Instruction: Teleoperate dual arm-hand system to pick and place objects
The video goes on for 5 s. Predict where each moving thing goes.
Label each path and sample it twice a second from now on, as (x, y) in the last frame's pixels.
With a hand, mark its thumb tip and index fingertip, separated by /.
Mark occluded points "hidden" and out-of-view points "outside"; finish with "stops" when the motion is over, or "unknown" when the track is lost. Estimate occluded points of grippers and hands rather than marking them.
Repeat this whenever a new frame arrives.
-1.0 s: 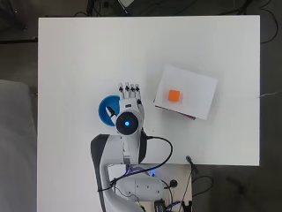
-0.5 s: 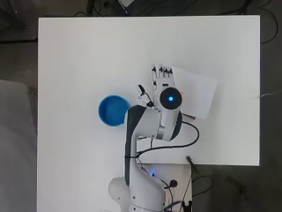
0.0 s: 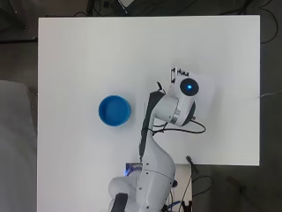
orange cube: hidden (174, 96) (155, 86) (128, 82) (113, 94) (111, 101) hidden hidden (112, 113) stops
five-fingered robot hand: (158, 82)/(172, 69) (163, 95)/(171, 85) (145, 86)/(153, 76) (118, 83)/(124, 72) (104, 96)/(108, 82) (105, 104)/(108, 90) (102, 101)/(109, 83) (99, 95)/(108, 74) (109, 93)/(118, 77) (112, 94)/(122, 75) (114, 93)/(125, 71)

